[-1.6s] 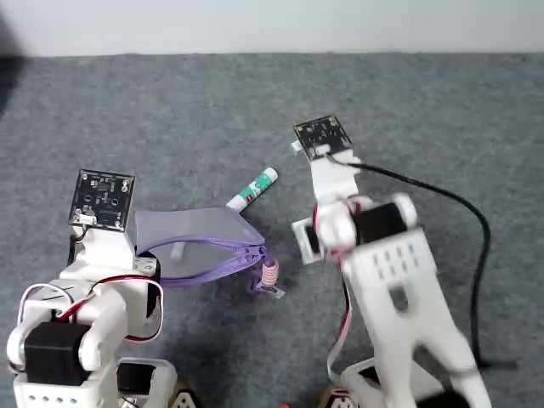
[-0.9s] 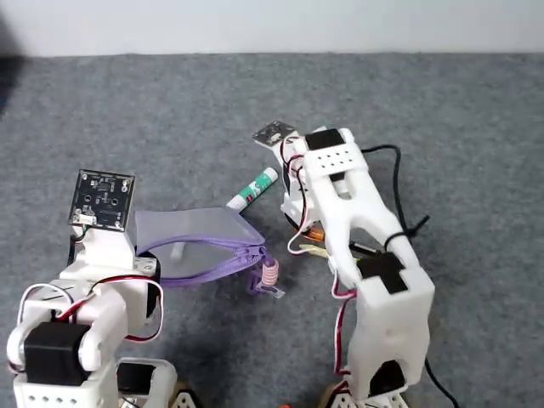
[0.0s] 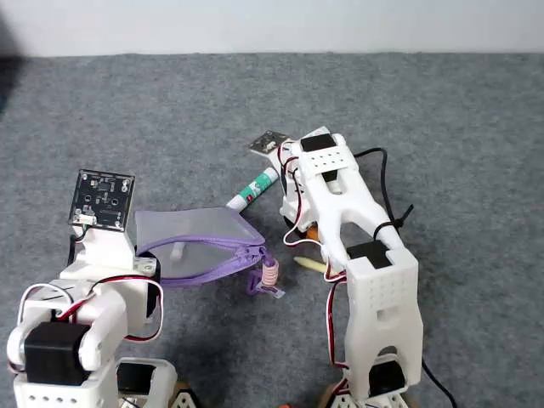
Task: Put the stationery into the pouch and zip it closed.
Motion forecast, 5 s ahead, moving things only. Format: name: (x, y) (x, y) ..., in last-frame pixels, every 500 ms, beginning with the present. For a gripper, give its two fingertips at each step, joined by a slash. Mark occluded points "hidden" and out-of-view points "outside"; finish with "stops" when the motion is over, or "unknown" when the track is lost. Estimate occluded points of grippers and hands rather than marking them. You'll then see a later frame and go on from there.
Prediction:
purple mesh zipper pouch: (198, 245) (198, 245) (196, 243) (183, 235) (179, 231) (178, 228) stops
orange and black pen: (348, 248) (346, 234) (327, 220) (246, 205) (210, 210) (186, 219) (166, 227) stops
left gripper: (136, 259)/(143, 258) (136, 259)/(143, 258) (134, 256)/(141, 255) (123, 242)/(130, 240) (120, 235)/(127, 234) (120, 231)/(126, 229) stops
right gripper: (312, 240)/(323, 226) (320, 216)/(332, 206) (310, 190)/(323, 183) (222, 159)/(244, 147) (192, 162)/(219, 143) (178, 173)/(207, 148) (195, 180)/(226, 156) (295, 202)/(320, 191) (312, 250)/(333, 235) (308, 263)/(324, 250) (311, 255)/(320, 248)

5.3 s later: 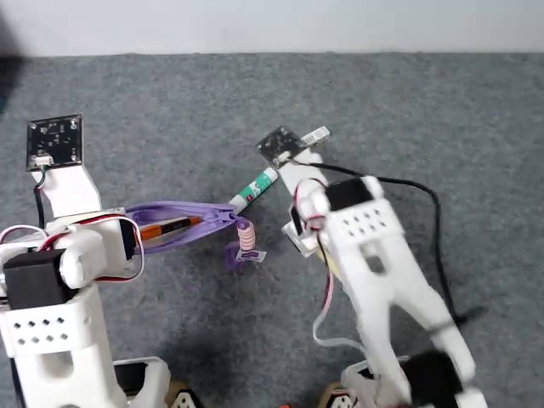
pale yellow pen: (341, 277) (333, 255) (228, 205) (192, 203) (173, 212) (170, 225) (168, 230) (168, 231) stops
right gripper: (314, 243)/(323, 236) (303, 218)/(321, 211) (209, 171)/(228, 158) (170, 177)/(189, 159) (146, 196)/(165, 173) (218, 160)/(237, 150) (254, 158)/(276, 156) (260, 169)/(285, 170) (264, 173)/(288, 175) (267, 178)/(292, 180) (273, 183)/(298, 183)

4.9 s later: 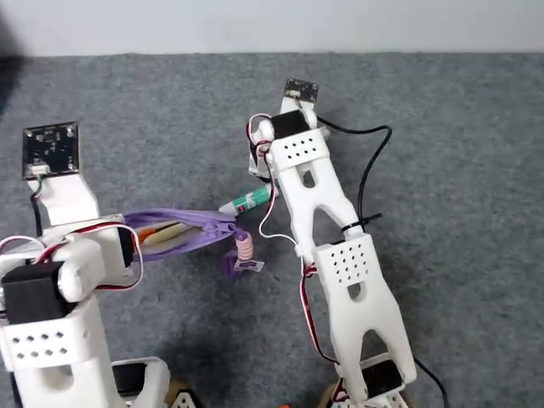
green and white glue stick: (249, 201) (251, 201) (250, 201) (250, 203) (250, 205) (249, 202) (249, 200) (249, 203) (256, 208) (282, 204) (293, 190)
right gripper: (271, 184)/(296, 184) (282, 182)/(307, 181) (261, 192)/(286, 191) (260, 194)/(285, 193) (259, 196)/(284, 194) (276, 183)/(298, 172) (277, 189)/(293, 169) (259, 212)/(268, 191) (261, 220)/(266, 201) (286, 217)/(294, 200) (294, 207)/(307, 193)

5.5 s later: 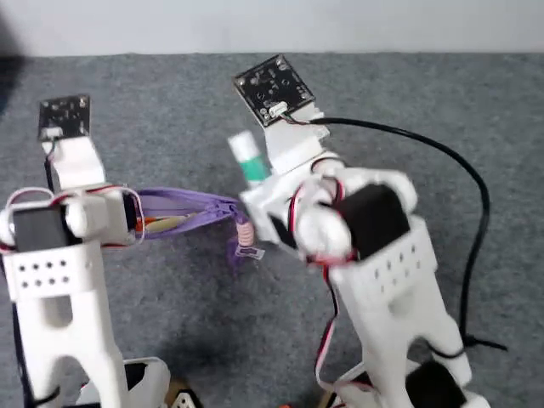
purple mesh zipper pouch: (179, 212) (180, 199) (180, 196) (180, 194) (172, 194) (135, 199) (117, 201) stops
orange and black pen: (156, 221) (153, 210) (153, 207) (152, 205) (145, 206) (110, 211) (94, 213) stops
pale yellow pen: (162, 224) (156, 214) (156, 211) (155, 209) (148, 209) (116, 213) (101, 215) (101, 215) (102, 219) stops
green and white glue stick: (256, 176) (193, 151) (180, 153) (171, 155) (204, 158) (215, 159) (215, 159) (215, 159) (214, 158) (226, 173) (258, 147)
left gripper: (122, 208)/(128, 207) (121, 191)/(128, 190) (121, 188)/(128, 186) (121, 185)/(128, 183) (112, 188)/(119, 187) (74, 201)/(81, 198) (57, 207)/(64, 203) stops
right gripper: (254, 200)/(275, 190) (181, 171)/(213, 157) (169, 170)/(204, 151) (161, 168)/(198, 146) (203, 150)/(218, 140) (232, 145)/(243, 139) (236, 160)/(253, 150) (232, 173)/(245, 155) (230, 176)/(241, 161) (243, 193)/(253, 179) (272, 171)/(284, 157)

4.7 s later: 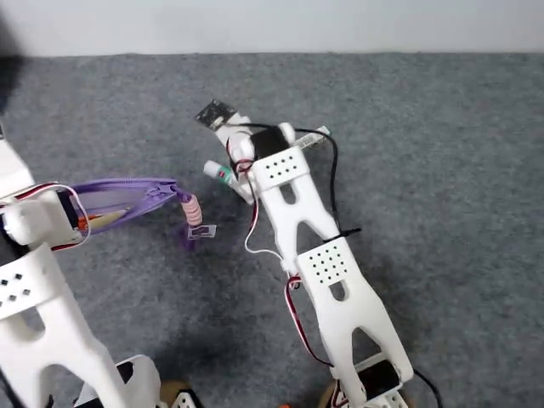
purple mesh zipper pouch: (119, 204) (119, 204) (167, 197) (168, 199) (173, 206) stops
orange and black pen: (94, 218) (94, 218) (141, 207) (142, 210) (144, 222) stops
pale yellow pen: (102, 220) (102, 220) (149, 210) (149, 213) (150, 224) stops
green and white glue stick: (231, 179) (271, 131) (287, 179) (316, 236) (327, 251) (327, 253) (324, 253) (279, 253) (232, 228) (186, 196) hidden
left gripper: (60, 210)/(66, 207) (60, 210)/(66, 207) (104, 196)/(110, 194) (106, 197)/(113, 194) (112, 203)/(119, 201) stops
right gripper: (247, 200)/(258, 185) (284, 156)/(297, 143) (300, 206)/(314, 192) (323, 254)/(337, 239) (322, 251)/(340, 234) (312, 249)/(327, 236) (309, 244)/(324, 235) (264, 236)/(283, 228) (212, 212)/(234, 200) (161, 184)/(186, 166) (192, 152)/(211, 136)

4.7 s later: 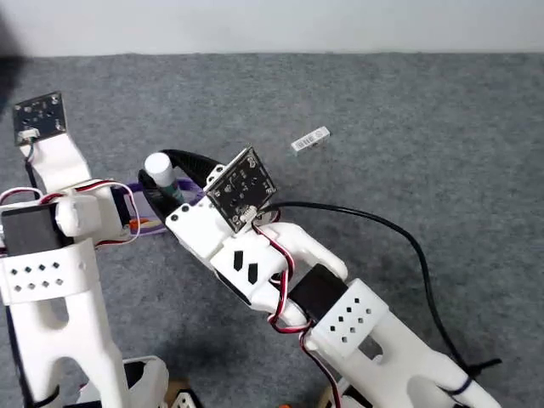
white eraser with barcode: (310, 140) hidden hidden (310, 140) (312, 142) (316, 154) (316, 167) hidden hidden hidden hidden
right gripper: (141, 173)/(167, 153) (225, 138)/(240, 125) (295, 112)/(305, 107) (305, 122)/(327, 131) (311, 134)/(333, 144) (325, 150)/(346, 158) (321, 161)/(343, 163) (307, 160)/(329, 158) (308, 172)/(326, 167) (304, 163)/(317, 158) (295, 150)/(308, 147)

